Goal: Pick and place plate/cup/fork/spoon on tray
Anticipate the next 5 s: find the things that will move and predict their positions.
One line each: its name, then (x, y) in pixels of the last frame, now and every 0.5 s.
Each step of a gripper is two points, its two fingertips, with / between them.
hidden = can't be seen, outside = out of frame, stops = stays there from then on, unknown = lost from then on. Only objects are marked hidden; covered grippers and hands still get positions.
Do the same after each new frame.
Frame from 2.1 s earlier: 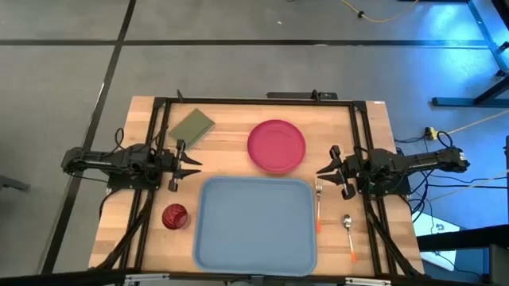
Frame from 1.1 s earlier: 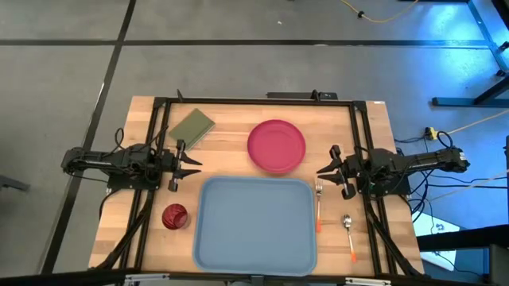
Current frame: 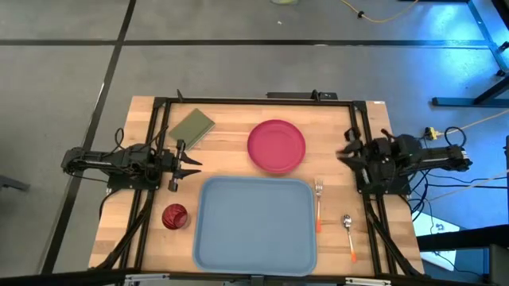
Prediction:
robot's right gripper: (336, 156)/(335, 152) (314, 119)/(317, 117) (310, 100)/(312, 98) (304, 118)/(307, 116) (299, 130)/(301, 128) (297, 133)/(299, 131) (297, 133)/(299, 131) (297, 132)/(299, 131) (297, 134)/(301, 131) (296, 137)/(300, 134) (297, 137)/(300, 135)

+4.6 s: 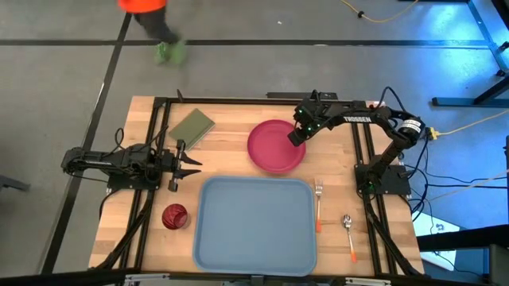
pink plate: (276, 146) (277, 147) (273, 145) (264, 153) (260, 183) (257, 213) (255, 226) stops
robot's right gripper: (296, 137)/(300, 134) (298, 137)/(300, 136) (292, 130)/(292, 130) (282, 131)/(282, 131) (276, 181)/(276, 180) (272, 198)/(272, 198) (273, 200)/(274, 199) (274, 191)/(276, 190) (303, 188)/(305, 187) (315, 202)/(319, 201) (323, 203)/(328, 203)

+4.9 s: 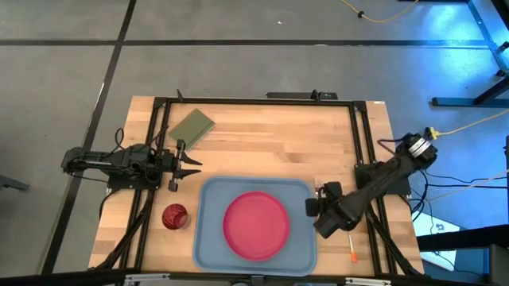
orange-handled fork: (318, 206) (318, 206) (318, 206) (318, 206) (318, 205) (316, 204) (308, 209) (299, 221) (302, 224) stops
robot's right gripper: (323, 204)/(328, 203) (319, 202)/(324, 202) (316, 204)/(321, 204) (318, 203)/(322, 203) (319, 203)/(320, 203) (323, 200)/(323, 200) (308, 205)/(308, 205) (301, 220)/(301, 220) (303, 221)/(305, 221) stops

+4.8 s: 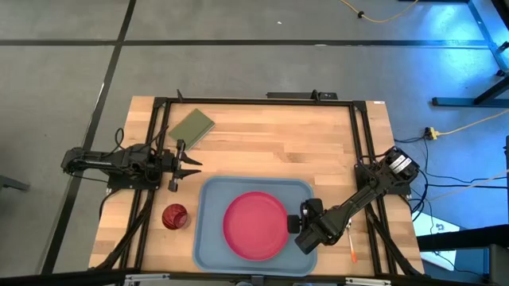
orange-handled spoon: (350, 238) (350, 238) hidden hidden hidden hidden hidden hidden (316, 218) hidden hidden
robot's right gripper: (306, 222)/(307, 222) (307, 219)/(311, 219) (334, 225)/(338, 225) (344, 234)/(348, 234) (347, 235)/(351, 235) (346, 235)/(351, 234) (344, 232)/(345, 232) (334, 217)/(334, 217) (301, 211)/(301, 211) (294, 219)/(294, 219) (294, 220)/(296, 220)

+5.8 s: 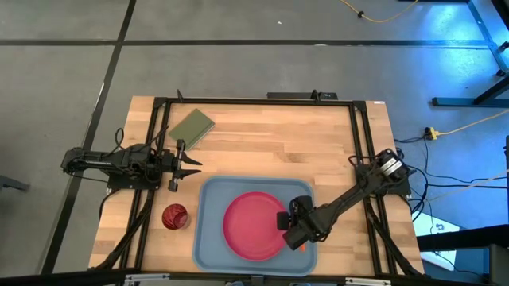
robot's right gripper: (295, 218)/(297, 218) (301, 201)/(303, 200) (291, 192)/(292, 190) (280, 198)/(281, 196) (296, 194)/(296, 192) (307, 194)/(306, 192) (313, 192)/(312, 190) (314, 201)/(313, 199) (310, 228)/(310, 227) (301, 238)/(301, 236) (302, 240)/(301, 238)

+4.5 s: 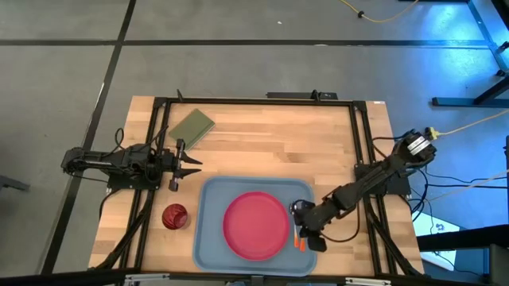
robot's right gripper: (301, 238)/(301, 236) (302, 240)/(301, 238) (304, 238)/(304, 236) (303, 241)/(303, 239) (308, 220)/(307, 217) (314, 200)/(313, 198) (317, 189)/(316, 187) (325, 191)/(324, 188) (323, 180)/(322, 178) stops

